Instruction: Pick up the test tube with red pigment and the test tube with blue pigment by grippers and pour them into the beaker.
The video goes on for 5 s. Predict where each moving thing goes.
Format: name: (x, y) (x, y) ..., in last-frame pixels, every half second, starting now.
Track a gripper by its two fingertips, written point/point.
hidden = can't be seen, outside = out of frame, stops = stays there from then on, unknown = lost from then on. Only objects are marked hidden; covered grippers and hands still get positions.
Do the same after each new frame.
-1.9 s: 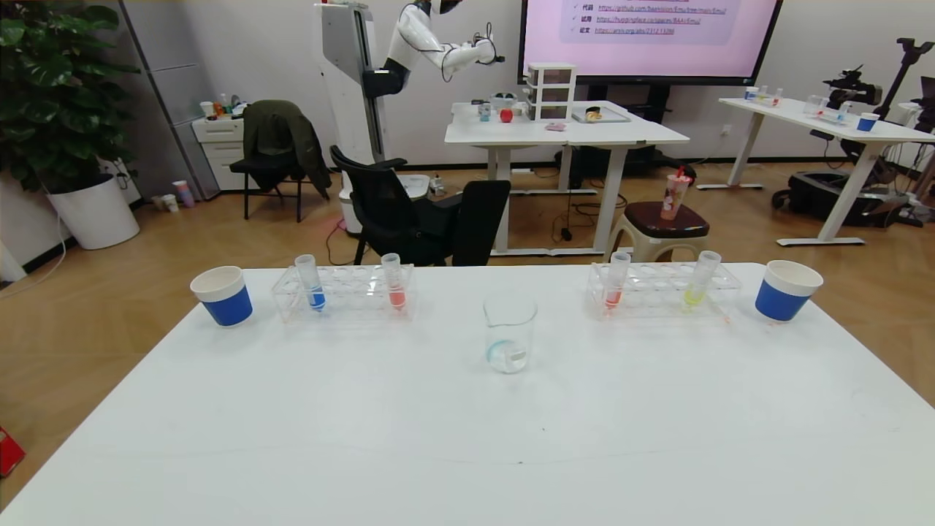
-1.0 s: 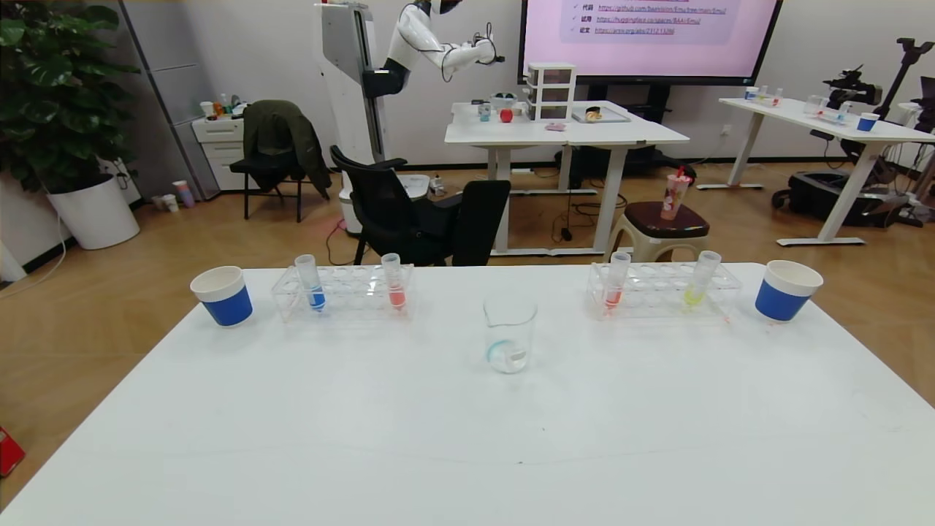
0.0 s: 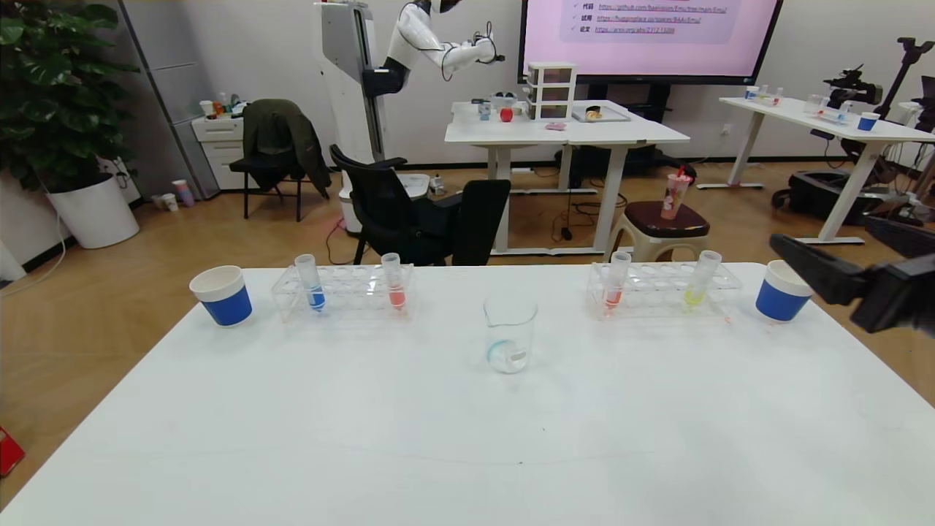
test tube with red pigment: (615, 283) (615, 283) (615, 283) (615, 283) (616, 282) (617, 278) (624, 250) (608, 222) (562, 227) (535, 243) (524, 247)
robot's right gripper: (774, 225)/(857, 215) (640, 232)/(702, 230) (610, 254)/(667, 254) (598, 253)/(652, 254) (595, 257)/(638, 257) (611, 251)/(626, 251) (623, 219)/(639, 219) (600, 191)/(616, 187) (542, 203)/(554, 187) (515, 245)/(523, 226) (507, 244)/(514, 225)

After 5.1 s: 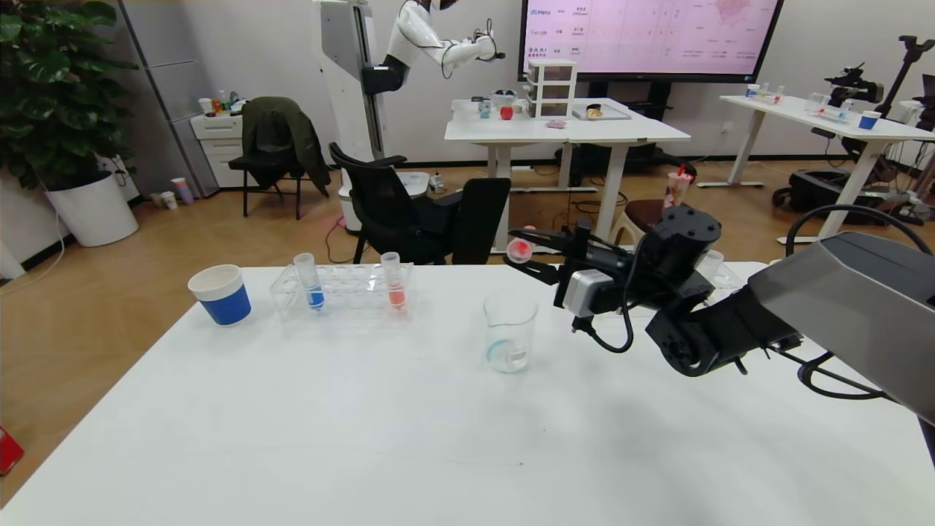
test tube with red pigment: (522, 245) (520, 254) (517, 256) (517, 255) (520, 253) (523, 249) (527, 232) (544, 218) (611, 213) (682, 207) (802, 199)
robot's right gripper: (505, 247)/(511, 228) (502, 260)/(507, 243) (499, 261)/(503, 245) (500, 261)/(503, 246) (504, 260)/(507, 245) (505, 265)/(507, 252) (503, 266)/(505, 253) (522, 196)/(532, 177) (594, 153)/(611, 144) (671, 173)/(688, 170) (792, 160)/(812, 159)

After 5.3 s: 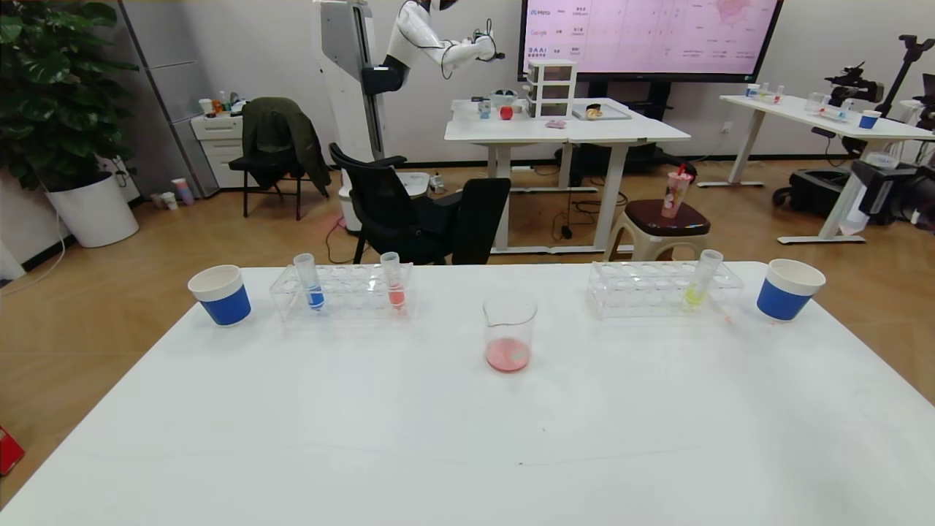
test tube with red pigment: (866, 194) (840, 235) (821, 255) (801, 273) (780, 286) stops
robot's right gripper: (860, 159)/(882, 159) (834, 204)/(853, 204) (815, 222)/(833, 222) (800, 242)/(819, 242) (772, 239)/(836, 240) (744, 179)/(810, 176) (833, 131)/(922, 124) outside outside outside outside

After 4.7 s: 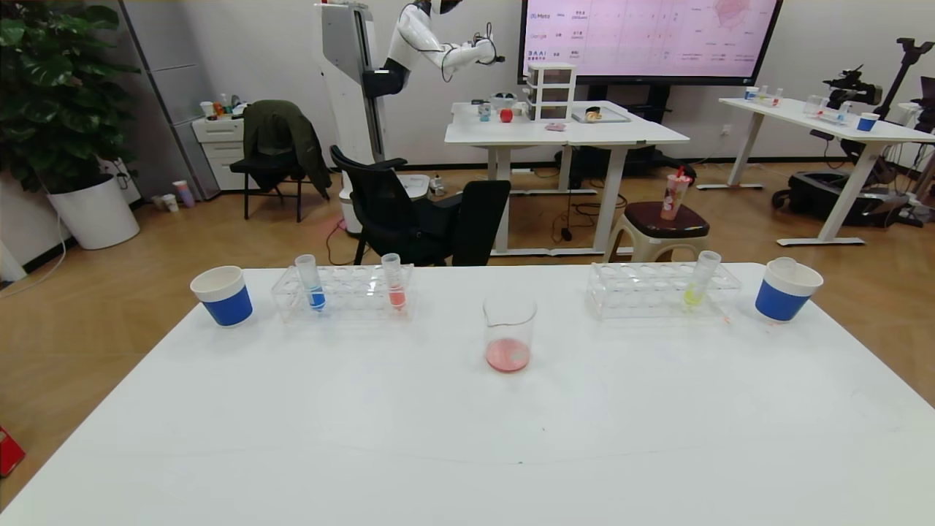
robot's left gripper: outside outside outside outside outside outside outside/(87, 307) (88, 271)/(190, 278) (143, 267)/(233, 271) (197, 281)/(275, 284) (254, 276)/(320, 278)

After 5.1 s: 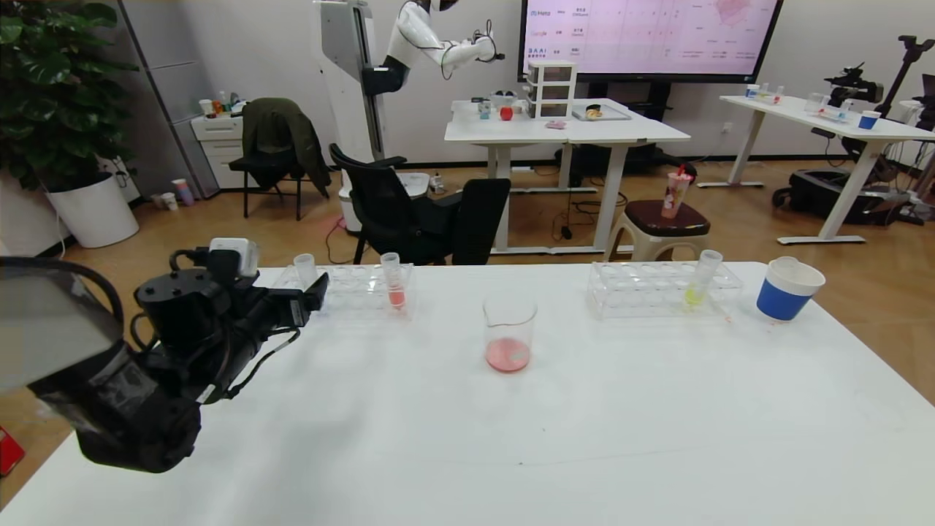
test tube with blue pigment: (311, 285) (311, 285) (311, 285) (311, 281) (310, 278) (310, 272) (327, 235) (371, 199) (414, 179) (456, 202) (471, 221)
robot's left gripper: (260, 277)/(324, 278) (277, 281)/(336, 281) (292, 268)/(347, 267) (293, 265)/(347, 263) (312, 261)/(325, 261) (310, 247)/(325, 247) (305, 210)/(322, 209) (353, 151)/(369, 152) (442, 153)/(456, 157) (476, 173)/(488, 183) (498, 197)/(507, 212)

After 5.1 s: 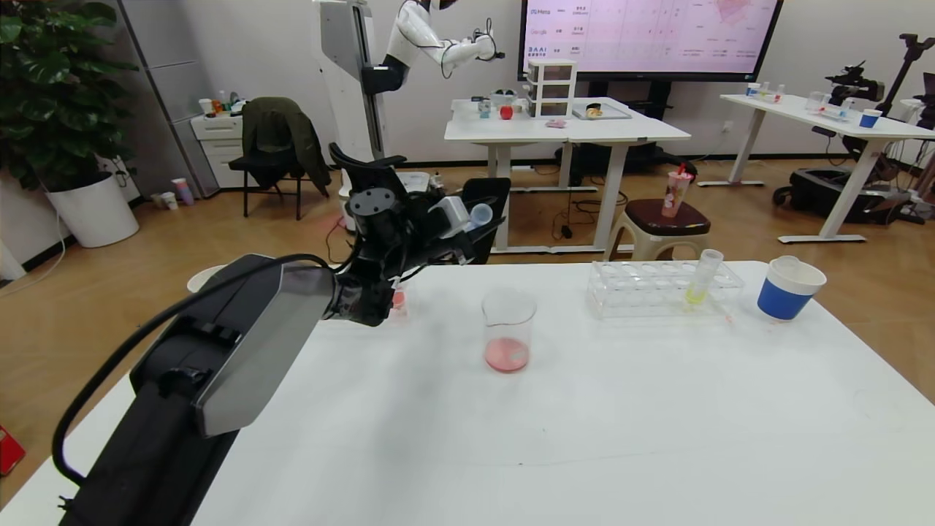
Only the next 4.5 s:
test tube with blue pigment: (473, 224) (484, 234) (492, 243) (491, 245) (491, 247) (494, 246) (498, 245) (499, 240) (476, 205) (456, 198)
robot's left gripper: (500, 200)/(509, 215) (513, 215)/(517, 232) (523, 226)/(526, 243) (525, 232)/(527, 249) (525, 240)/(527, 255) (529, 241)/(529, 255) (535, 244)/(535, 257) (536, 243)/(536, 256) (511, 157)/(520, 174) (453, 154)/(469, 157)

